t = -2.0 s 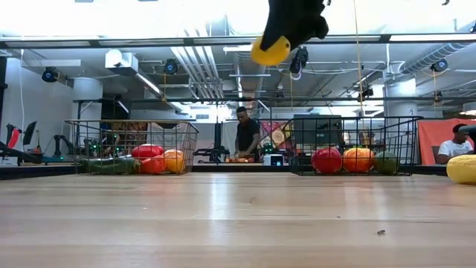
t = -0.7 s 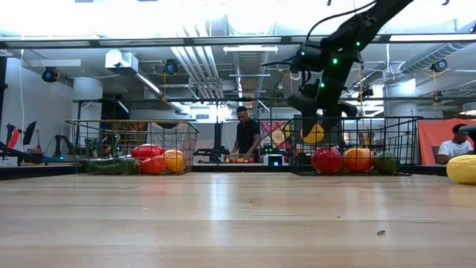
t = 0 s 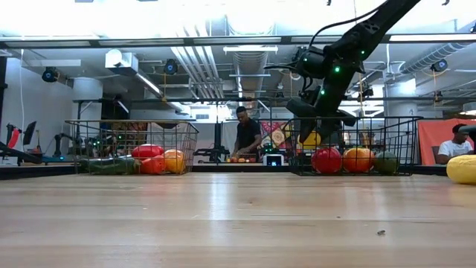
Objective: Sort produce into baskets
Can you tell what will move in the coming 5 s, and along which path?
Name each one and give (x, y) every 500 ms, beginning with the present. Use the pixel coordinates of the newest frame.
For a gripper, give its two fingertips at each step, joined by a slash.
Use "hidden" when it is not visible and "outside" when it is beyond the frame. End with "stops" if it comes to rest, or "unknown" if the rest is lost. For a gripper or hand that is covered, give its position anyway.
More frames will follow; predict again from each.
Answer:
yellow lemon: (309, 139) (306, 148) (303, 156) (300, 163) stops
yellow corn cob: (464, 170) (464, 170) (464, 170) (464, 170) (464, 170) (464, 170) (464, 170) (464, 170) (464, 170) (455, 164) (408, 134)
robot's left gripper: outside outside outside (146, 8)/outside (152, 13)/outside stops
robot's right gripper: (303, 142)/(315, 143) (302, 142)/(316, 144) (301, 142)/(317, 144) (297, 116)/(310, 119) (287, 75)/(298, 84) (306, 60)/(313, 76) (378, 88)/(389, 99) (429, 103)/(444, 109) outside outside outside

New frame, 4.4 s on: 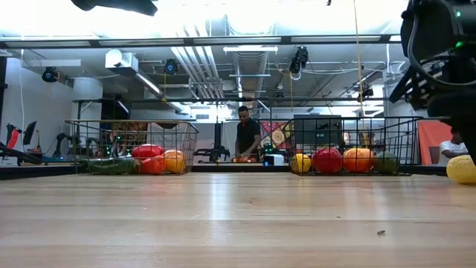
yellow corn cob: (464, 170) (418, 140) (371, 111) (325, 81) (310, 63) (258, 67) (240, 57) (230, 51) (231, 53) (230, 54) (209, 66)
robot's left gripper: (156, 12)/outside (156, 12)/outside (157, 10)/outside (193, 26)/(187, 2) (215, 18)/outside (217, 25)/outside (221, 25)/outside (242, 28)/outside (242, 19)/(240, 2) (242, 20)/(240, 5) (229, 26)/(227, 13)
robot's right gripper: outside outside (426, 165)/(433, 170) (312, 74)/(313, 87) (297, 52)/(296, 64) (246, 54)/(248, 65) (217, 40)/(222, 51) (216, 42)/(221, 53) (216, 42)/(221, 53) (214, 38)/(222, 56) (225, 36)/(236, 64)

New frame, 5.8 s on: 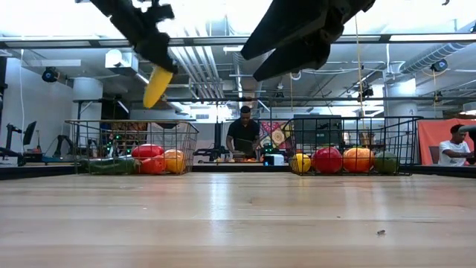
yellow corn cob: (158, 83) (142, 112) (132, 132) (132, 141) (135, 148) (135, 151) stops
robot's left gripper: (174, 70)/(177, 72) (153, 106)/(156, 109) (152, 126)/(154, 130) (152, 131)/(153, 135) (151, 130)/(154, 136) (154, 111)/(158, 115) (148, 83)/(147, 75) (65, 38)/outside outside outside outside
robot's right gripper: (244, 55)/(255, 76) (245, 61)/(257, 80) (245, 61)/(257, 80) (245, 61)/(257, 80) (245, 61)/(257, 80) (246, 62)/(257, 80) (247, 62)/(257, 80) (233, 42)/(243, 62) (221, 21)/(232, 49) (191, 14)/(200, 48) (100, 16)/(128, 55)

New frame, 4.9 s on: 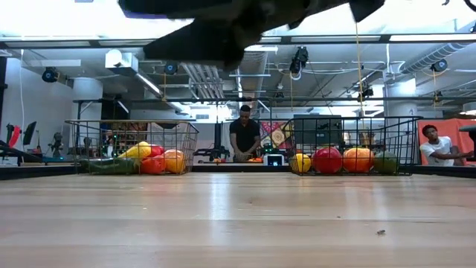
dark red mango: hidden hidden hidden hidden hidden (3, 162) (4, 162) (7, 158) (9, 150) (11, 136) (13, 139)
robot's right gripper: (127, 6)/(148, 48) outside/(28, 89) outside/(12, 103) outside/(7, 140) outside outside outside outside/(3, 160) outside/(27, 154) outside/(3, 126) outside/(15, 138)

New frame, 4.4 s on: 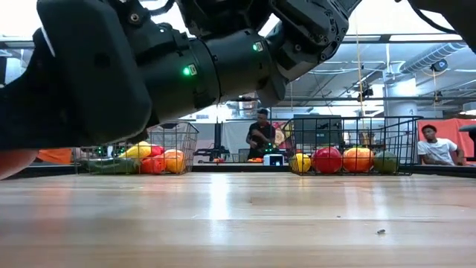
dark red mango: (10, 136) (12, 139) (14, 142) (16, 145) (18, 158) (19, 159) (21, 159) (19, 159) (23, 159) (36, 160) (50, 160)
robot's right gripper: outside/(7, 130) outside/(13, 135) outside/(26, 154) outside/(34, 148) outside/(39, 152) (9, 153)/(33, 155) (70, 192)/(89, 185) (65, 185)/(93, 169) (88, 137)/(113, 132) (139, 149)/(159, 143) (200, 143)/(210, 136)

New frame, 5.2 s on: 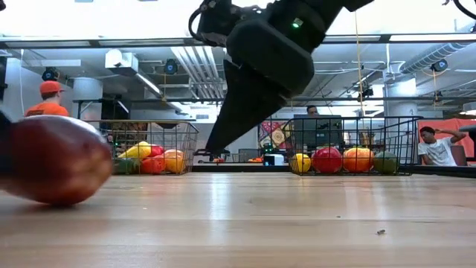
dark red mango: (55, 160) (81, 160) (111, 160) (132, 162) (133, 162) (134, 162) (134, 162) (133, 162) (133, 162) (144, 163) (158, 163)
robot's left gripper: (27, 155)/outside (60, 146)/(47, 158) (59, 146)/(47, 158) (61, 144)/(48, 158) (69, 140)/(58, 155) (81, 91)/(76, 96) (95, 58)/(95, 57) (66, 99)/(66, 99) (80, 128)/(80, 128) (99, 156)/(99, 156) (113, 168)/(113, 168)
robot's right gripper: (213, 147)/(221, 140) (182, 139)/(201, 140) (156, 107)/(182, 121) (158, 114)/(182, 121) (151, 107)/(170, 111) (181, 108)/(199, 119) (201, 110)/(215, 123) (221, 124)/(231, 133) (231, 134)/(241, 141) (218, 122)/(231, 135) (229, 131)/(239, 141)

